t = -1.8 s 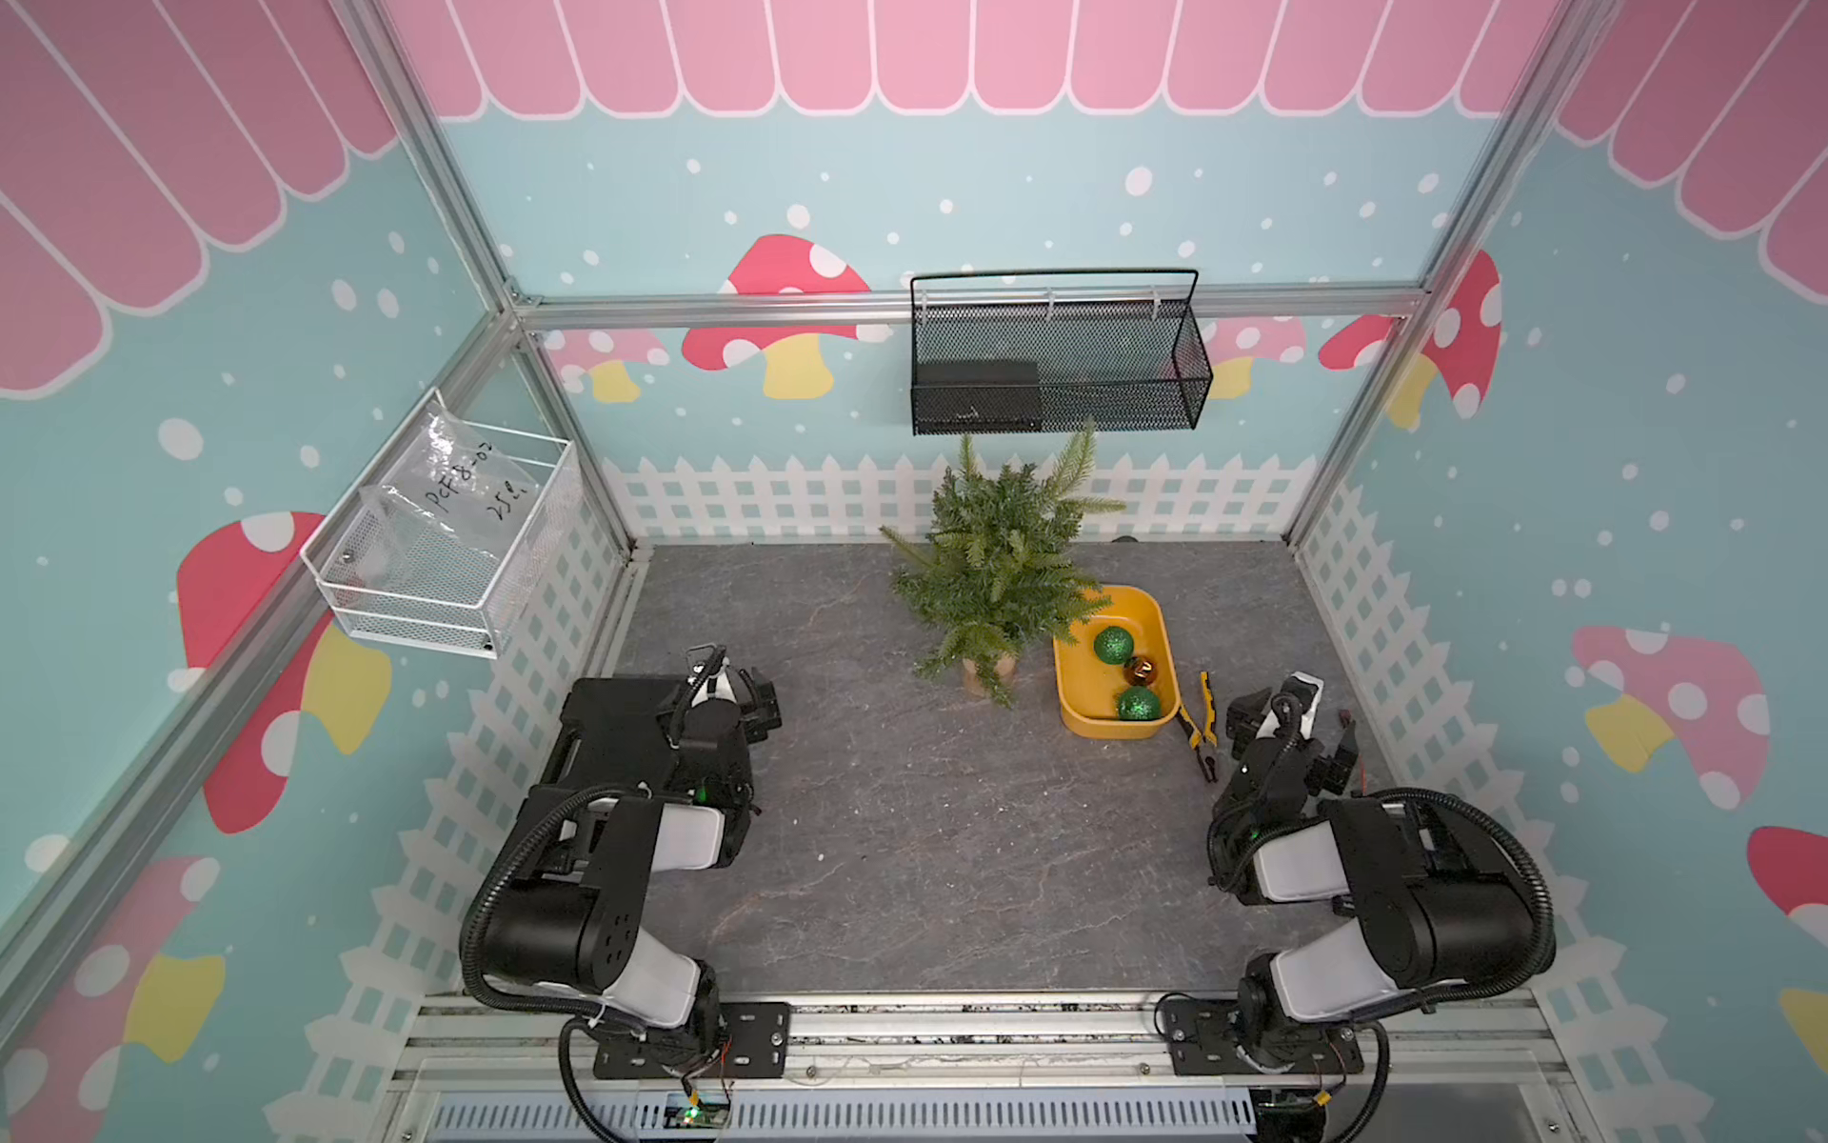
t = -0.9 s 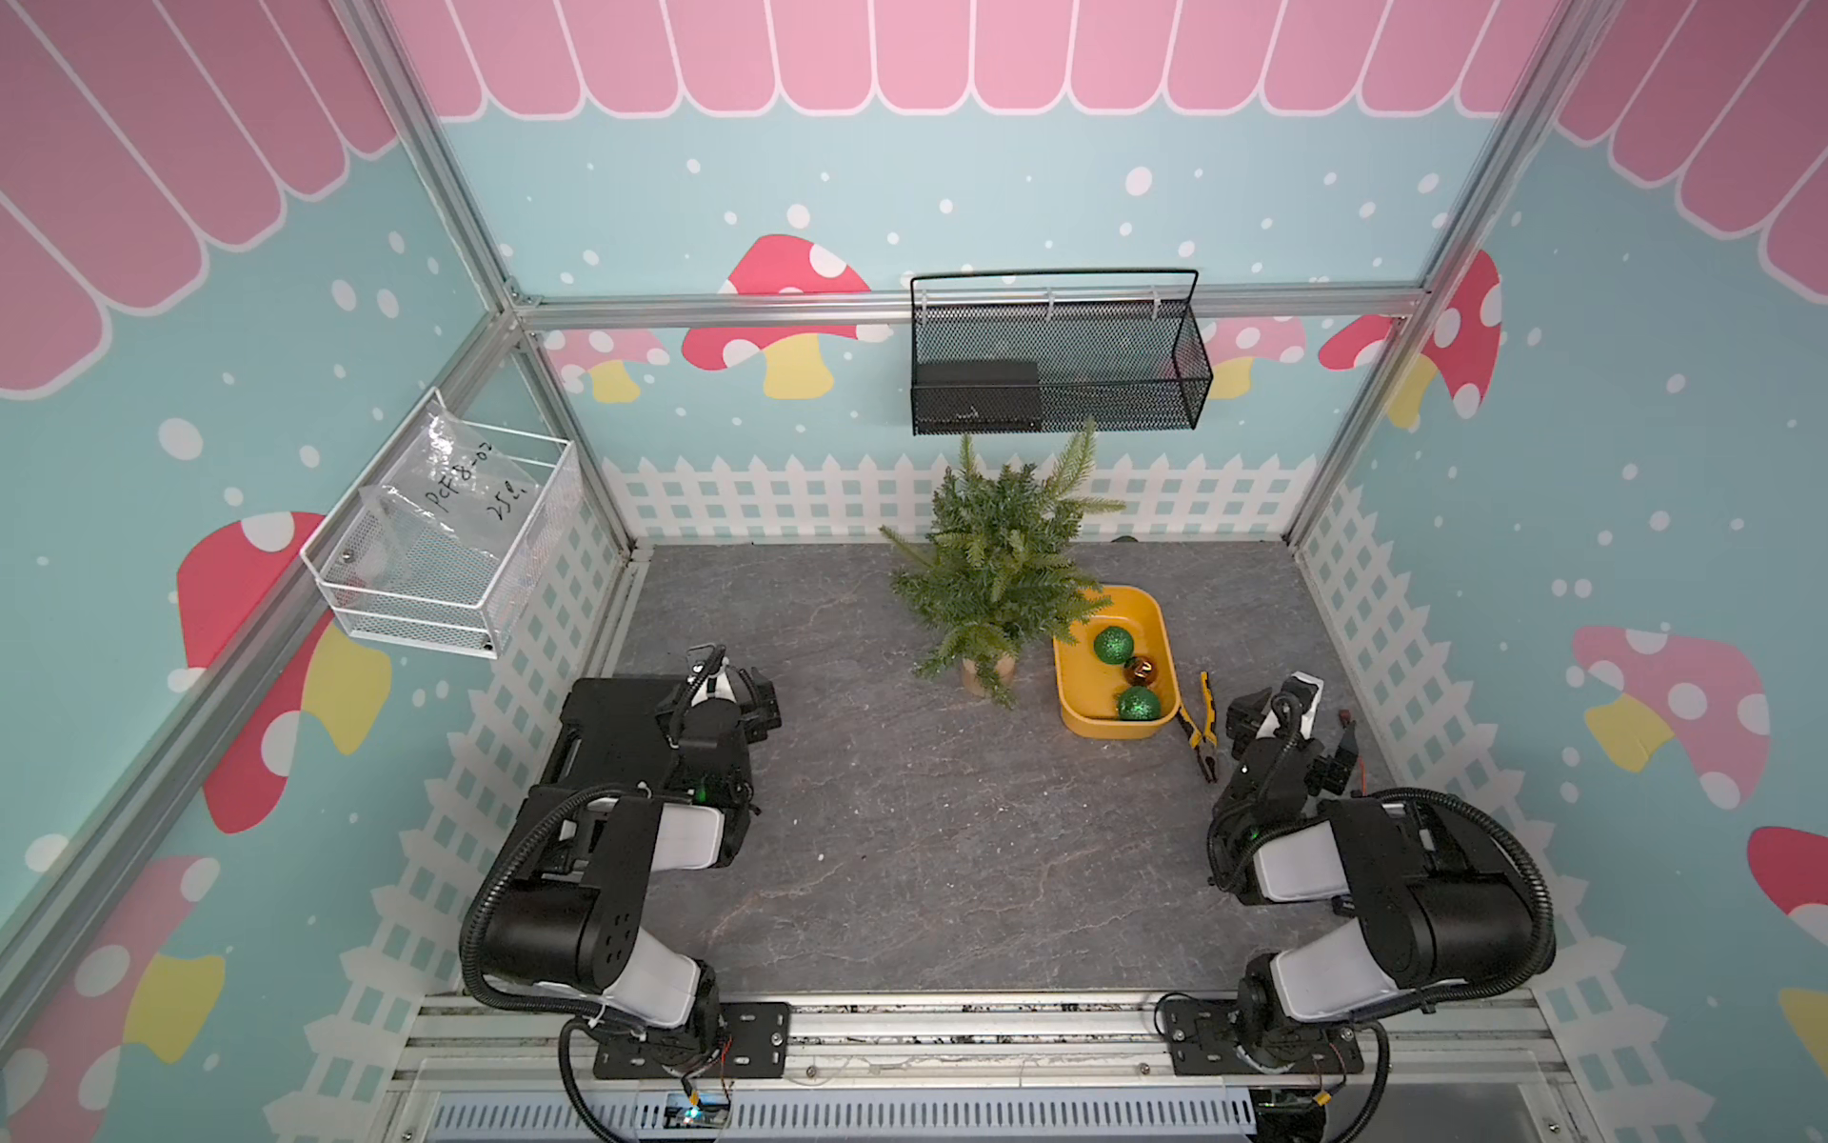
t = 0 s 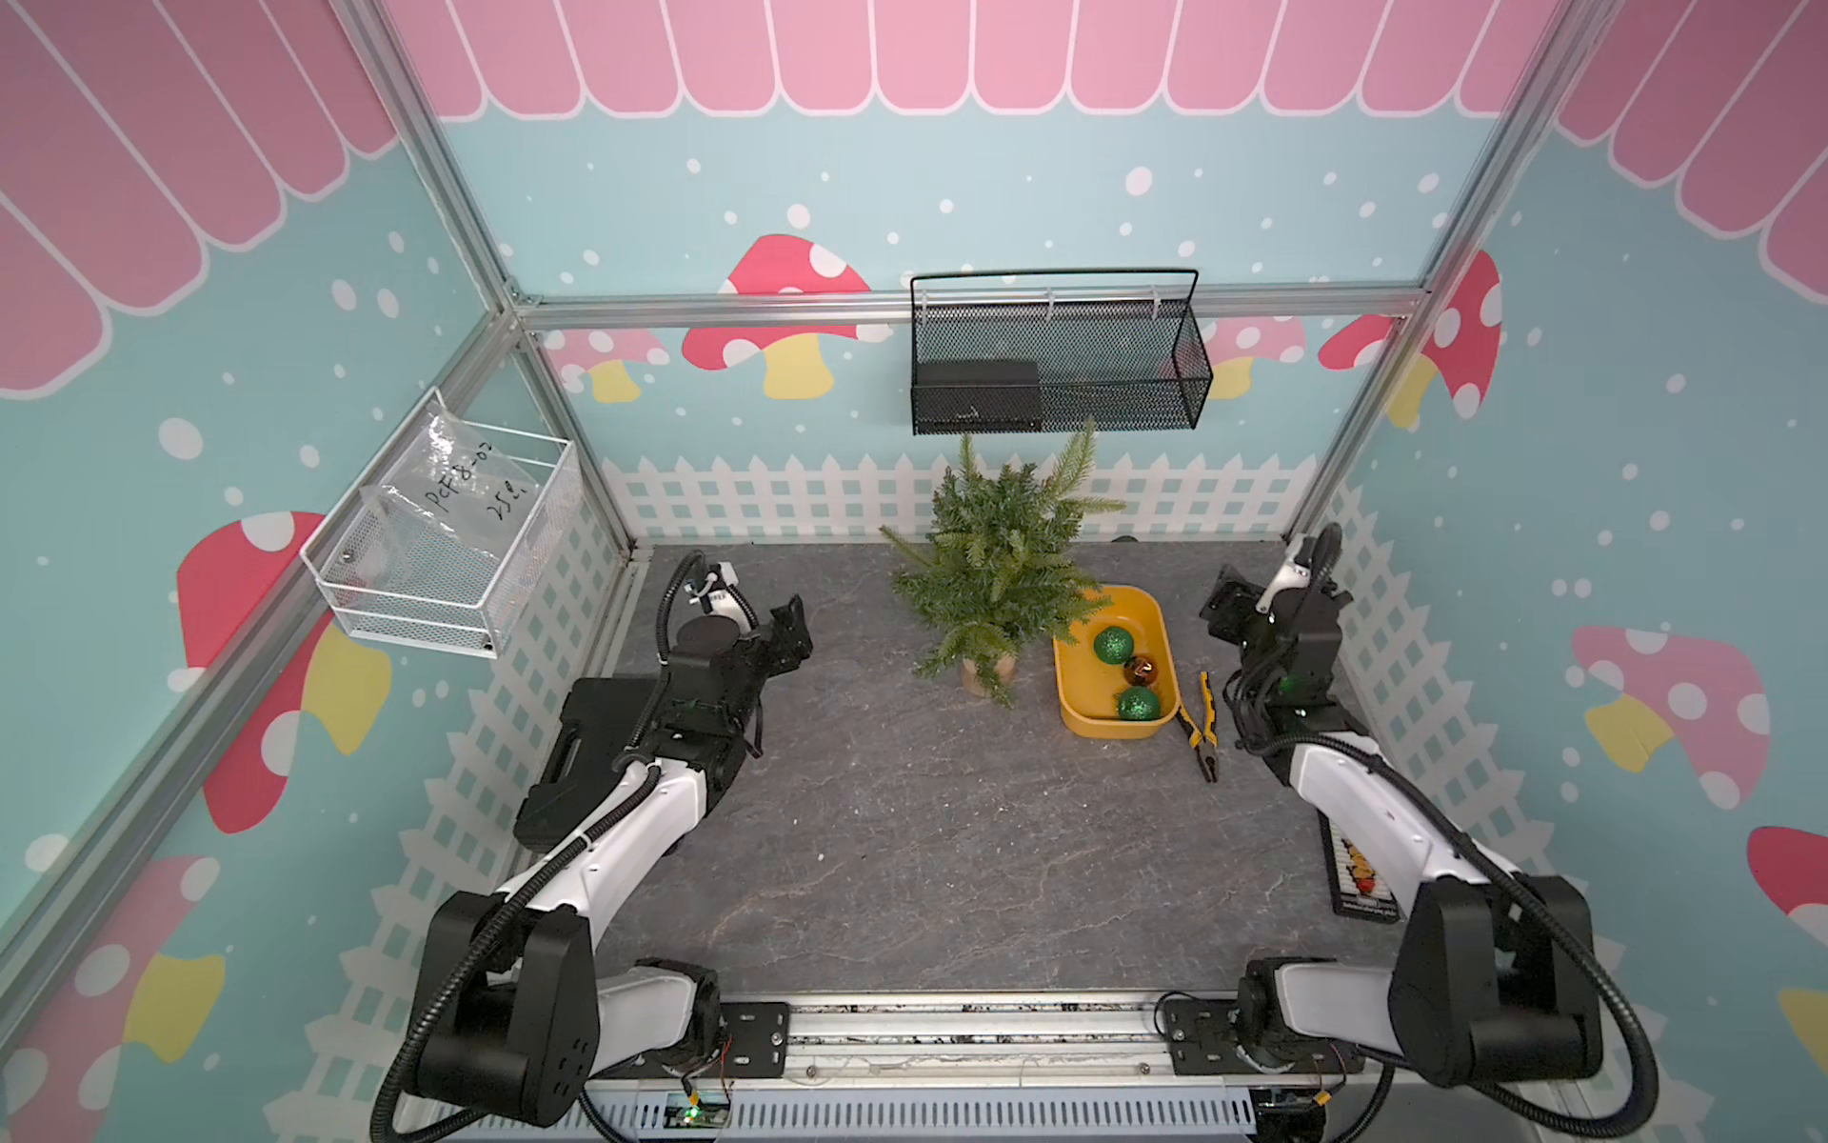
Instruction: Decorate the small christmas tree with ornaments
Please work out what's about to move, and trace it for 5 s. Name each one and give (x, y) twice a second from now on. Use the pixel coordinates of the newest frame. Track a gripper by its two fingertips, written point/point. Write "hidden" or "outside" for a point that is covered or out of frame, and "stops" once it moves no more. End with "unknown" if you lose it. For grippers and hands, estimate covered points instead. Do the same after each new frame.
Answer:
green glitter ball ornament: (1114, 646) (1114, 646) (1114, 646) hidden hidden (1111, 637) (1128, 627) (1149, 605) (1134, 569) (1068, 543) (1045, 540)
left gripper: (771, 606)/(800, 597) (851, 709)/(860, 689) (853, 729)/(860, 709) (854, 739)/(860, 719) (854, 740)/(860, 720) (854, 740)/(860, 720) (863, 729)/(867, 709) (885, 702)/(888, 684) (921, 657)/(923, 641) (957, 600)/(957, 586) (977, 592)/(974, 577)
right gripper: (1225, 569)/(1265, 580) (1120, 600)/(1128, 623) (1099, 625)/(1124, 639) (1089, 636)/(1121, 649) (1088, 637)/(1120, 652) (1092, 634)/(1120, 646) (1114, 629)/(1134, 624) (1136, 614)/(1152, 594) (1120, 579)/(1138, 560) (1054, 554)/(1074, 534) (1034, 549)/(1051, 531)

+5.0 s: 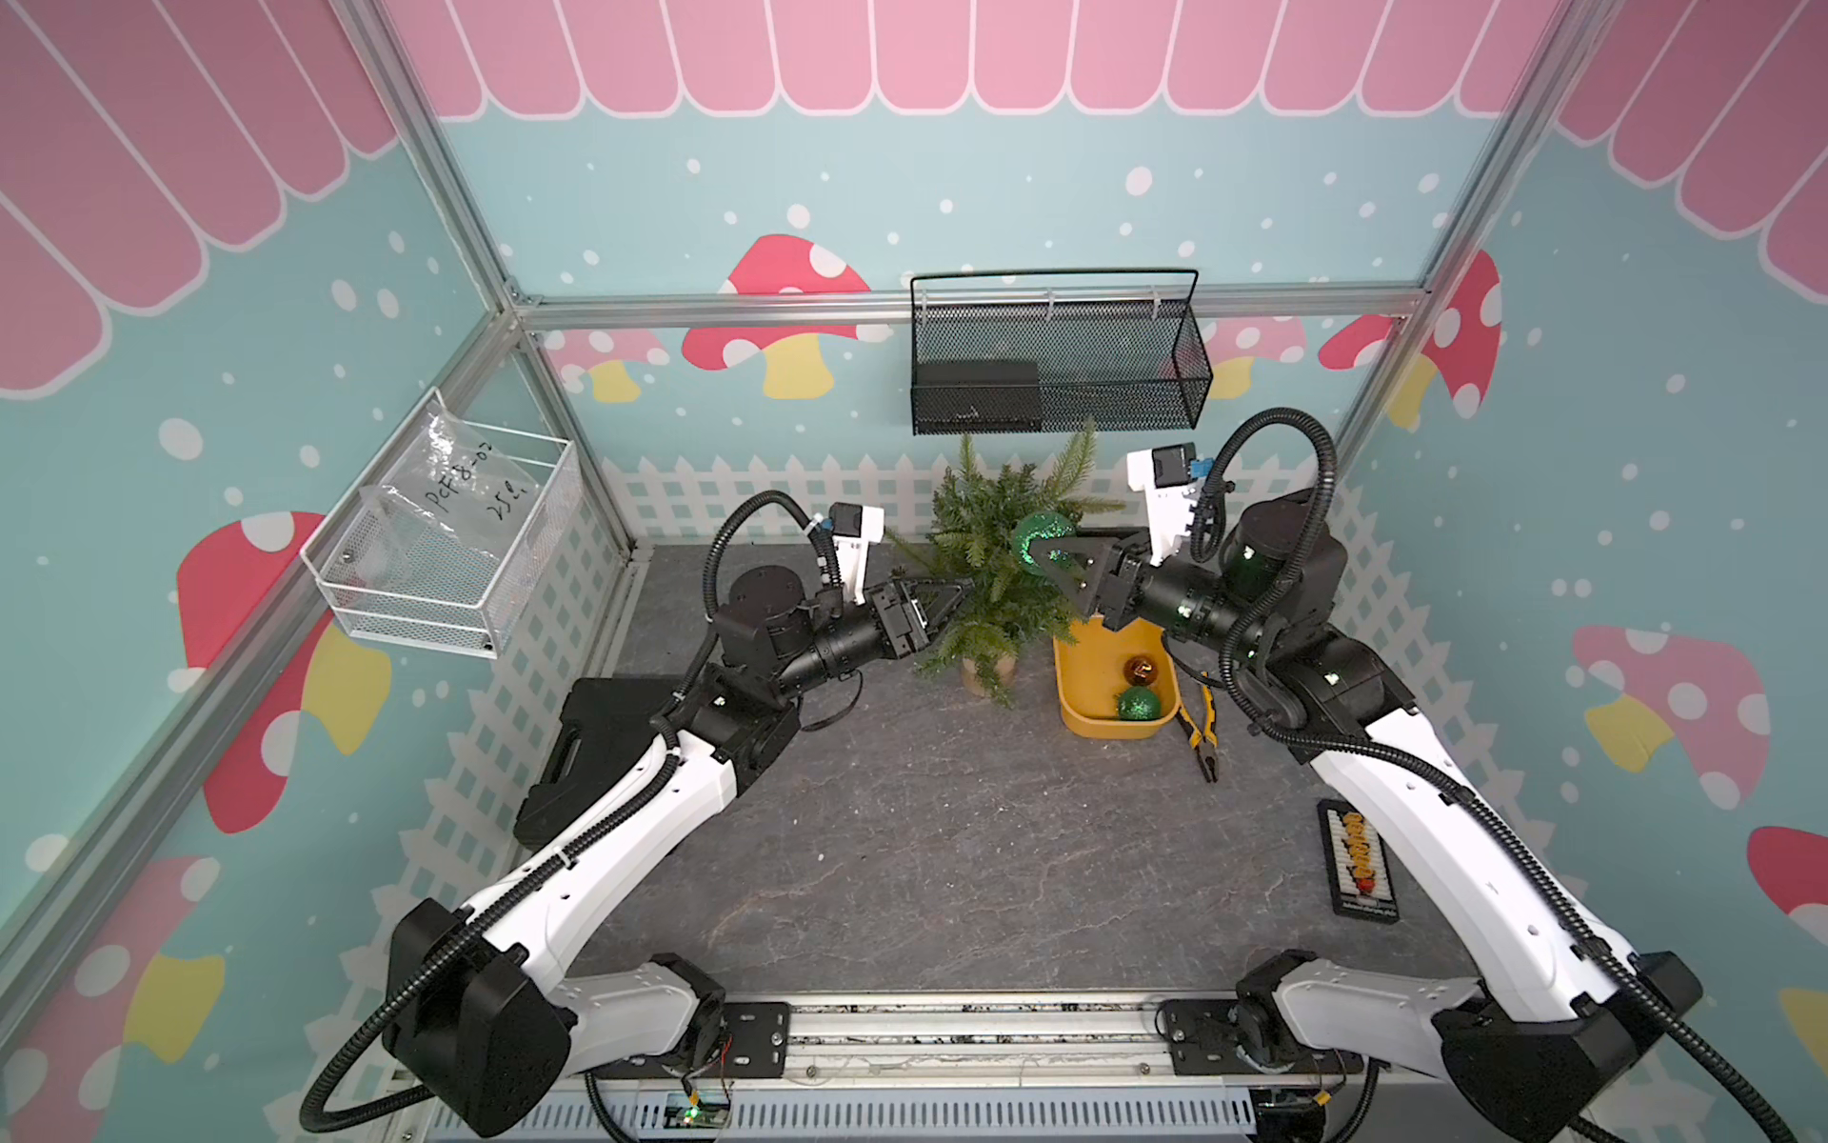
left gripper: (977, 592)/(974, 577) (977, 592)/(974, 577) (981, 590)/(978, 577) (988, 586)/(985, 574) (998, 581)/(995, 570) (1007, 576)/(1005, 565) (1009, 571)/(1004, 559) (1005, 566)/(998, 553) (1000, 563)/(991, 550) (1004, 564)/(997, 553) (1015, 571)/(1009, 560)

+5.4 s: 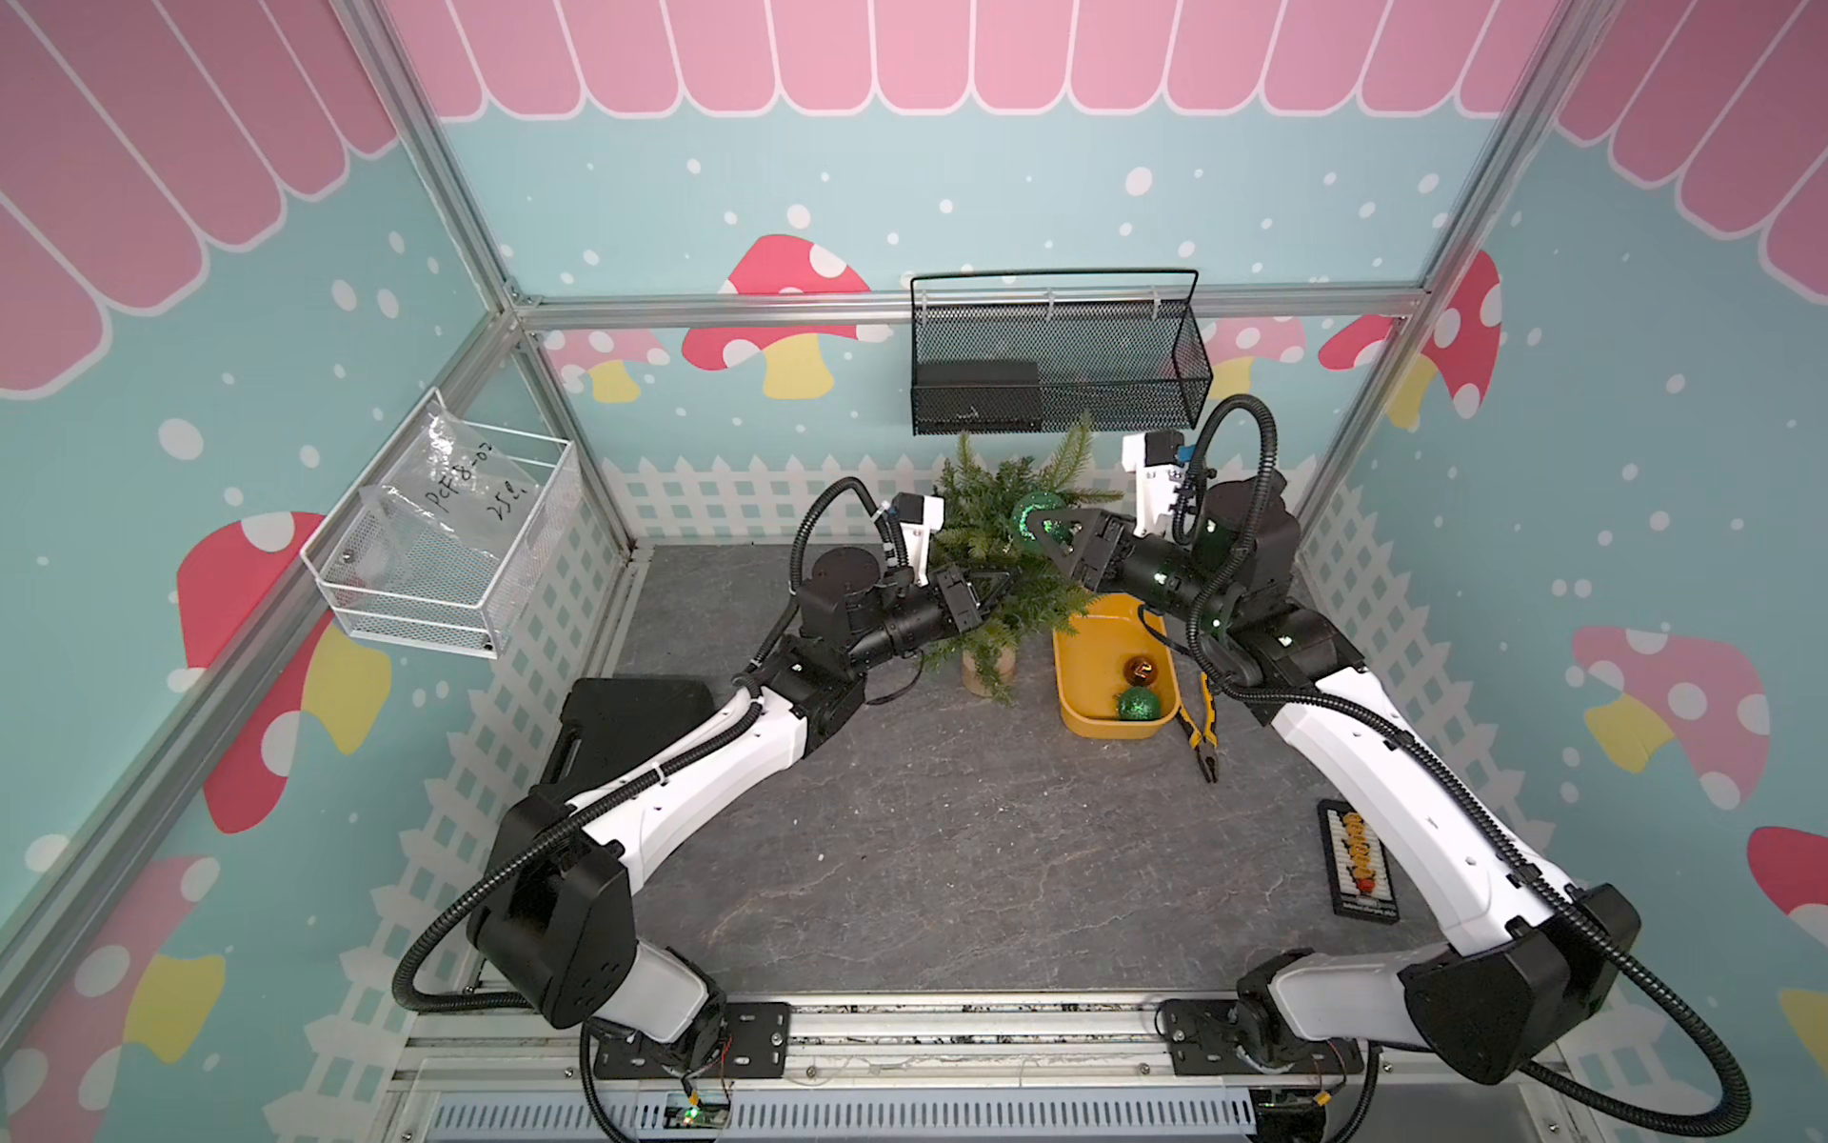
green glitter ball ornament: (1043, 517) (1057, 534) (1061, 547) (1058, 558) (1055, 567) (1028, 588) (1012, 603) stops
left gripper: (1023, 580)/(1017, 571) (1023, 574)/(1017, 566) (1021, 568)/(1016, 559) (1015, 558)/(1009, 549) (1004, 553)/(998, 544) (1000, 551)/(994, 543) (984, 582)/(979, 572) (954, 639)/(952, 626) (930, 701)/(930, 685) (914, 757)/(914, 740) (914, 757)/(914, 740)
right gripper: (1031, 526)/(1048, 509) (1045, 540)/(1063, 526) (1051, 551)/(1068, 537) (1050, 561)/(1067, 547) (1047, 570)/(1064, 556) (1045, 577)/(1067, 557) (1071, 594)/(1093, 570) (1120, 620)/(1135, 600) (1134, 655)/(1147, 637) (1119, 696)/(1137, 676) (1113, 704)/(1136, 689)

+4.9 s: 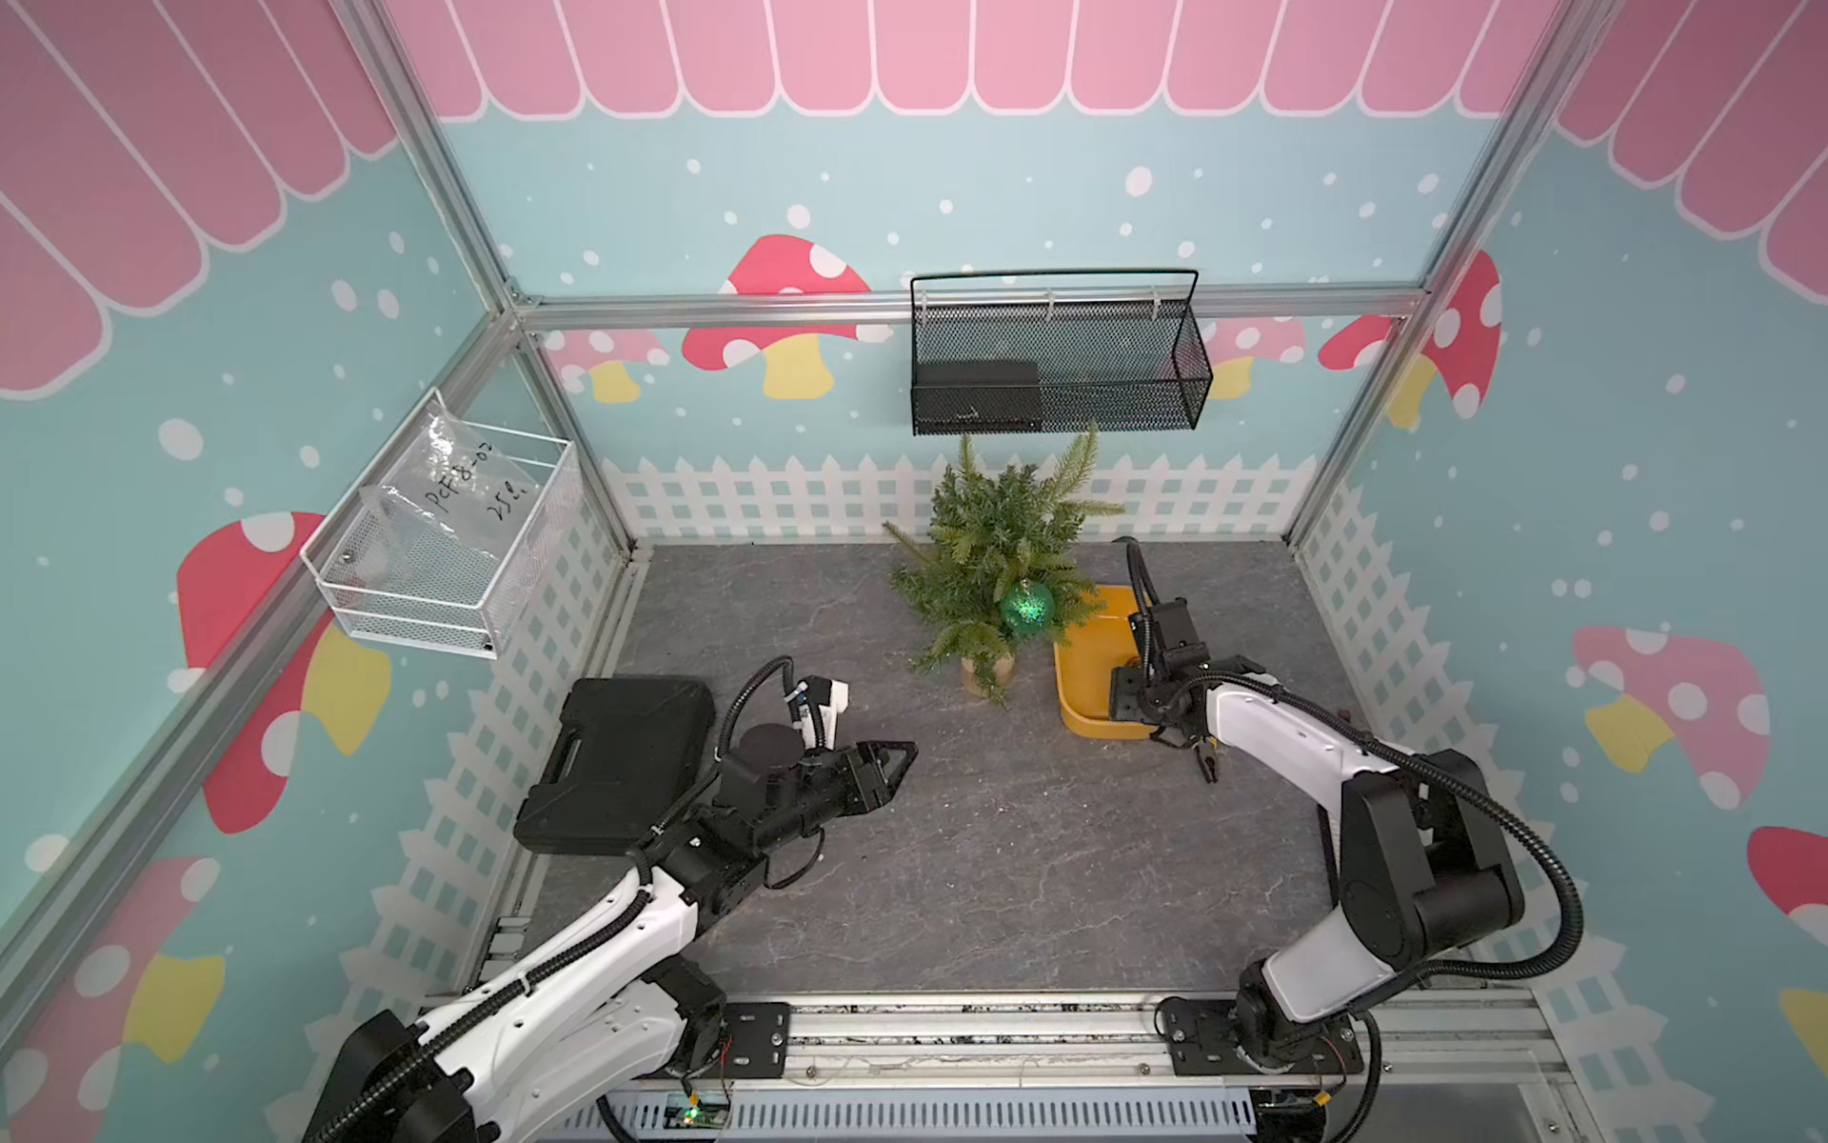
green glitter ball ornament: hidden hidden hidden (1160, 640) (1176, 610) (1159, 564) (1121, 524) (1087, 491) (1080, 477) (1085, 474) (1088, 493)
left gripper: (914, 757)/(914, 740) (914, 757)/(914, 740) (916, 750)/(916, 733) (922, 732)/(922, 715) (945, 672)/(945, 657) (969, 621)/(969, 606) (985, 592)/(983, 577) (995, 572)/(990, 559) (985, 577)/(983, 569) stops
right gripper: (1114, 703)/(1137, 689) (1108, 709)/(1134, 692) (1118, 689)/(1140, 674) (1143, 655)/(1161, 639) (1162, 621)/(1181, 602) (1149, 578)/(1167, 558) (1113, 537)/(1130, 517) (1079, 504)/(1096, 483) (1077, 494)/(1091, 469) (1080, 491)/(1097, 466) (1080, 508)/(1097, 482)

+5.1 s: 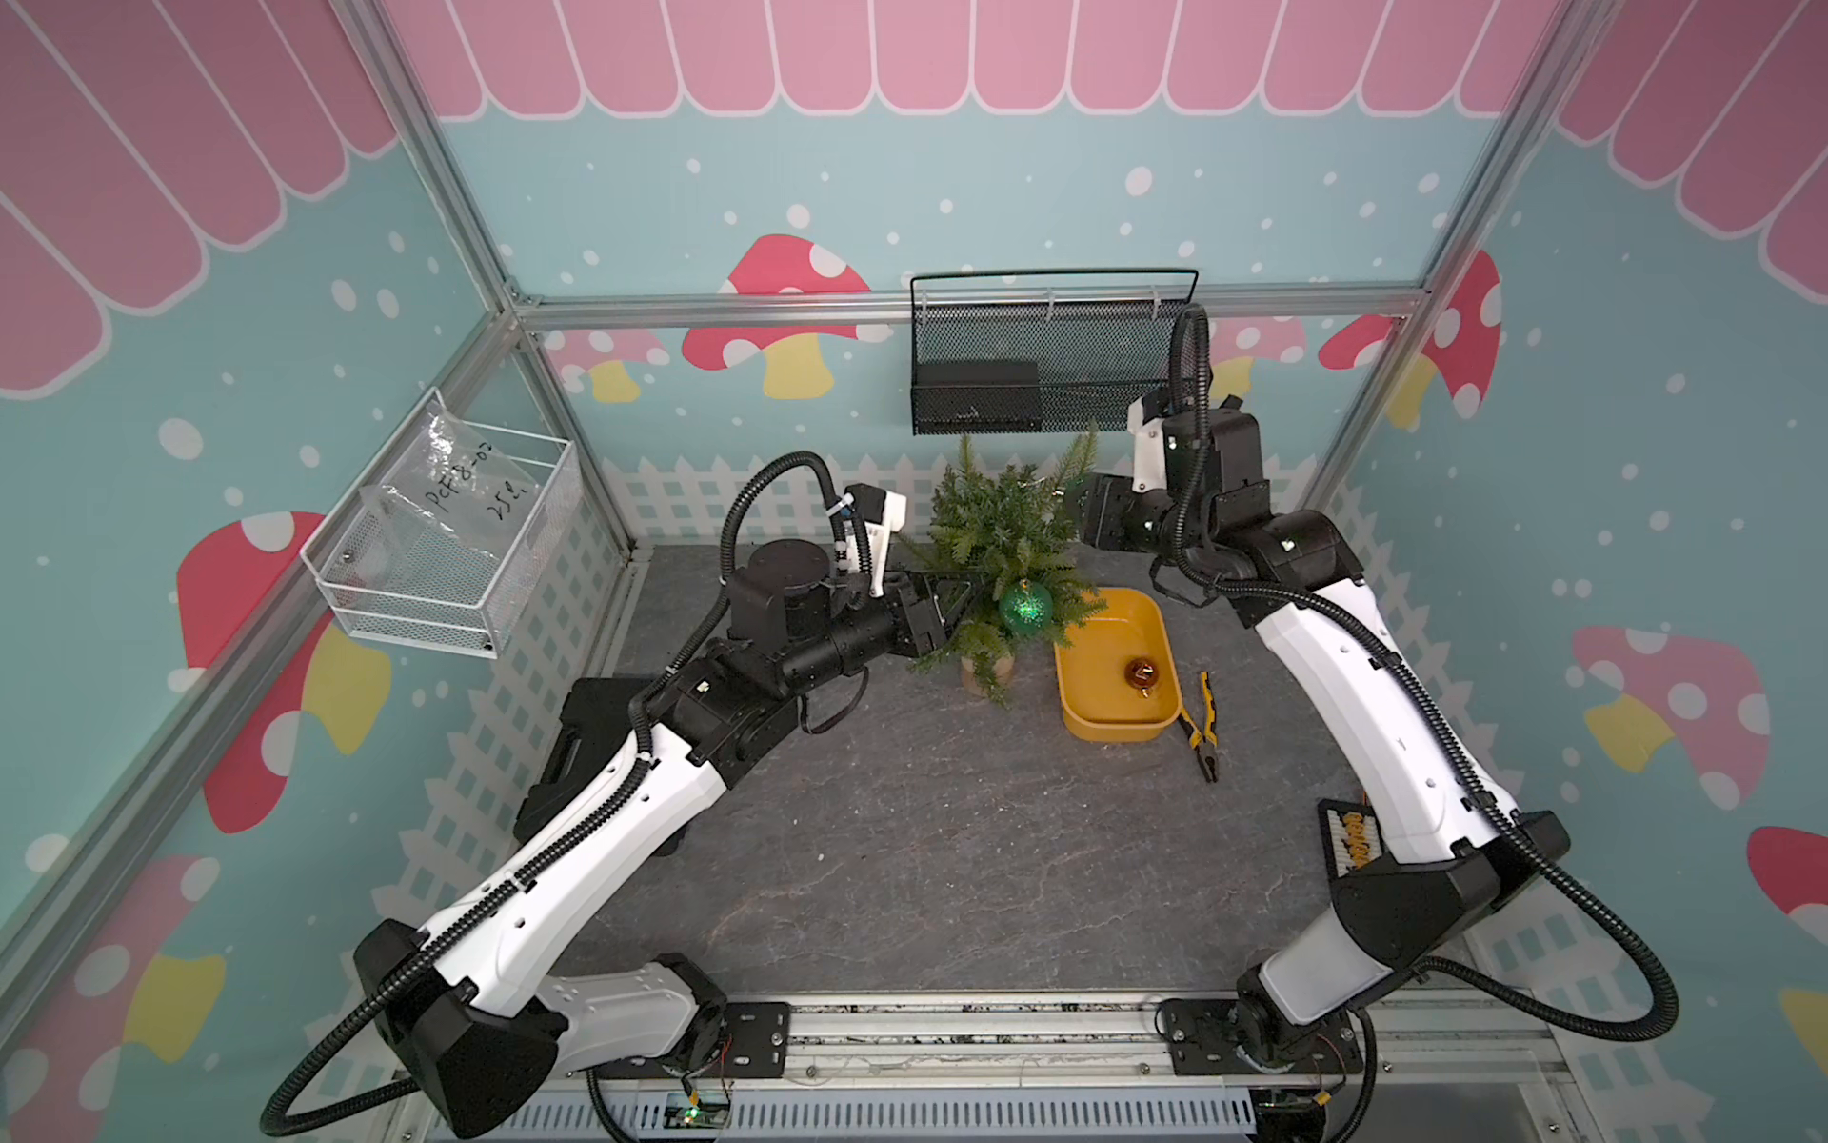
green glitter ball ornament: (1088, 497) (1096, 514) (1094, 481) (1085, 481) (1092, 494) (1094, 518) (1092, 514) (1094, 523) (1094, 540) stops
left gripper: (980, 583)/(977, 574) (980, 583)/(977, 574) (980, 583)/(977, 574) (980, 583)/(977, 574) (980, 583)/(977, 574) (980, 583)/(977, 574) (980, 583)/(977, 574) (980, 583)/(977, 574) (978, 586)/(976, 574) (974, 596)/(971, 582) (963, 629)/(961, 613)
right gripper: (1080, 511)/(1097, 486) (1087, 529)/(1104, 505) (1088, 497)/(1105, 472) (1081, 495)/(1096, 470) (1086, 509)/(1103, 485) (1088, 532)/(1105, 509) (1087, 530)/(1104, 507) (1088, 539)/(1105, 516) (1091, 557)/(1108, 529) (1090, 563)/(1107, 529) (1114, 589)/(1127, 559)

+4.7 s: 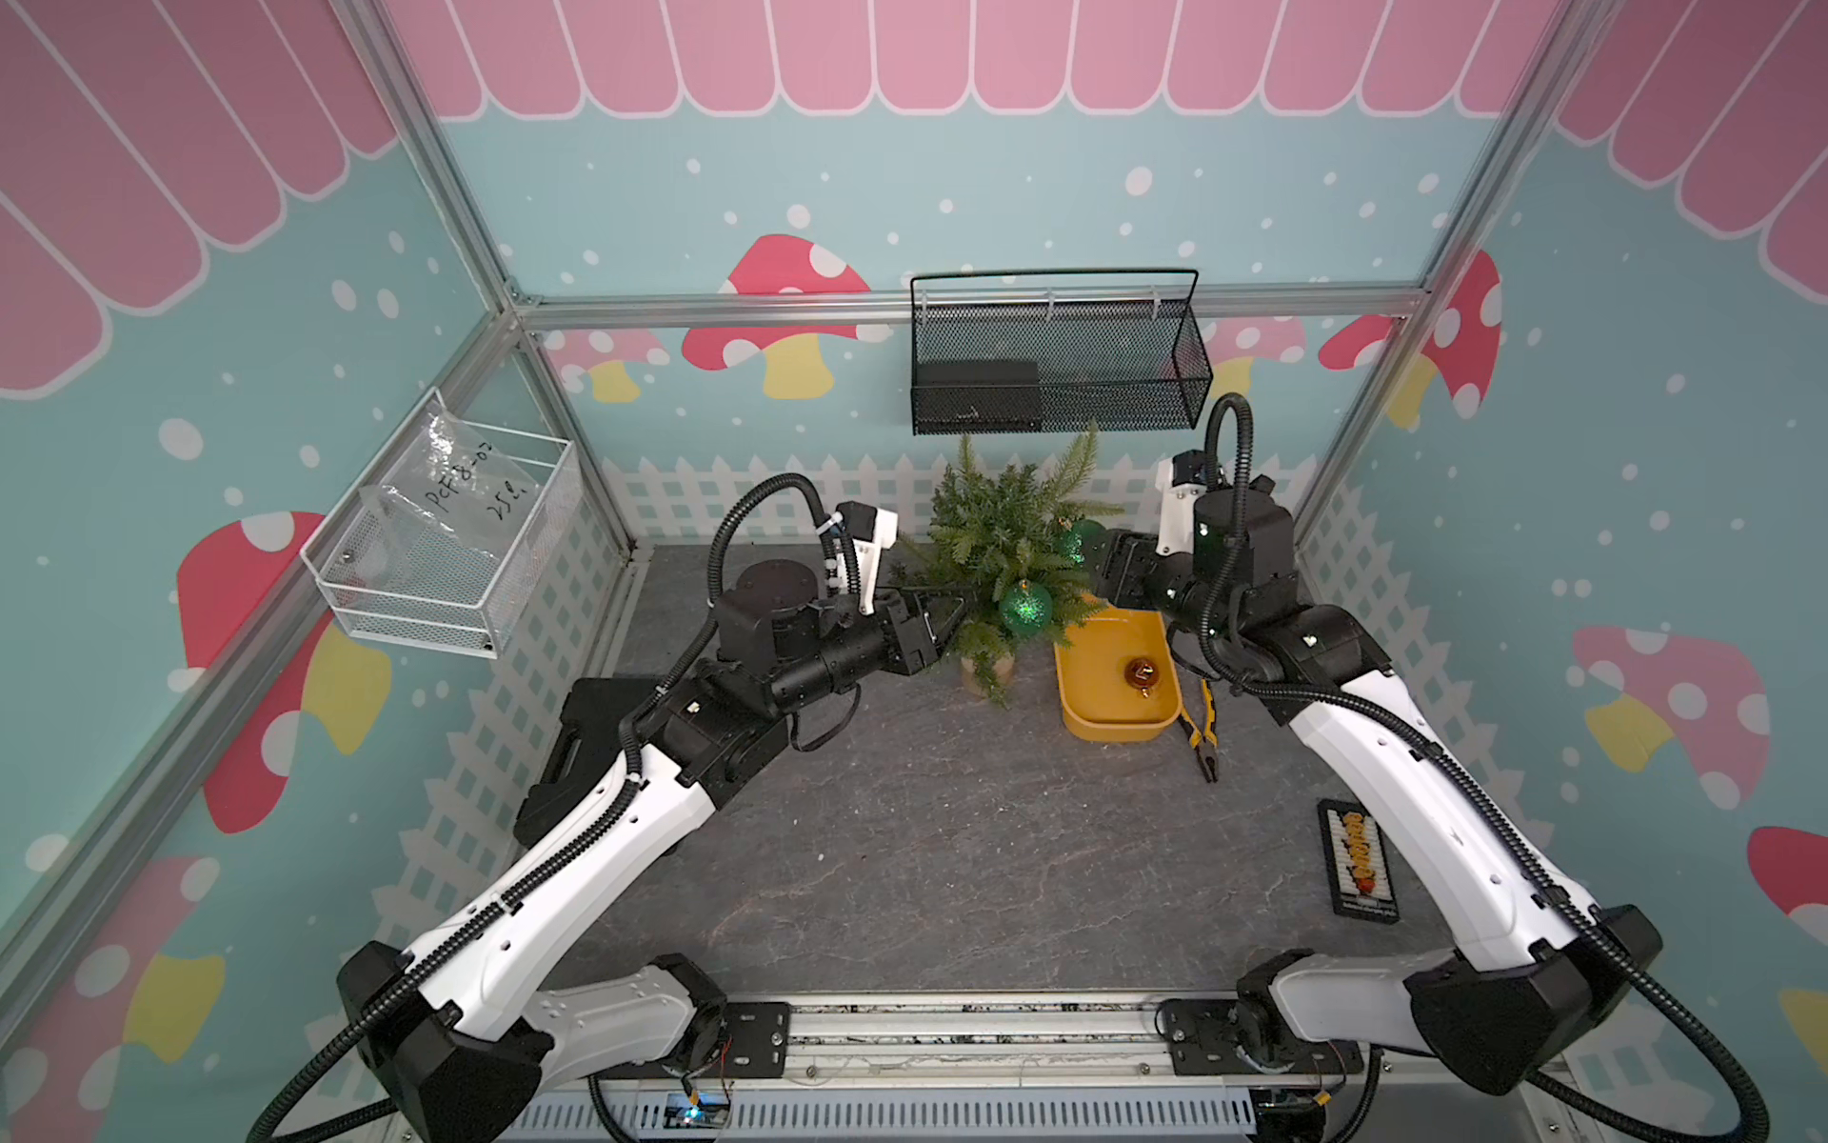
shiny bronze ball ornament: (1140, 674) (1140, 674) (1140, 674) (1140, 674) hidden hidden hidden (1154, 634) (1134, 615) (1102, 583) (1070, 550)
left gripper: (971, 603)/(968, 589) (957, 646)/(956, 629) (938, 716)/(938, 699) (927, 750)/(927, 733) (925, 754)/(925, 737) (925, 753)/(925, 736) (925, 752)/(925, 734) (927, 743)/(927, 725) (935, 717)/(935, 701) (945, 684)/(945, 668) (956, 651)/(956, 636)
right gripper: (1088, 566)/(1105, 531) (1131, 604)/(1141, 577) (1149, 669)/(1162, 643) (1133, 685)/(1147, 662) (1120, 679)/(1139, 660) (1113, 677)/(1136, 661) (1111, 679)/(1132, 664) (1129, 658)/(1147, 640) (1119, 626)/(1137, 607) (1085, 594)/(1105, 576) (1051, 562)/(1073, 544)

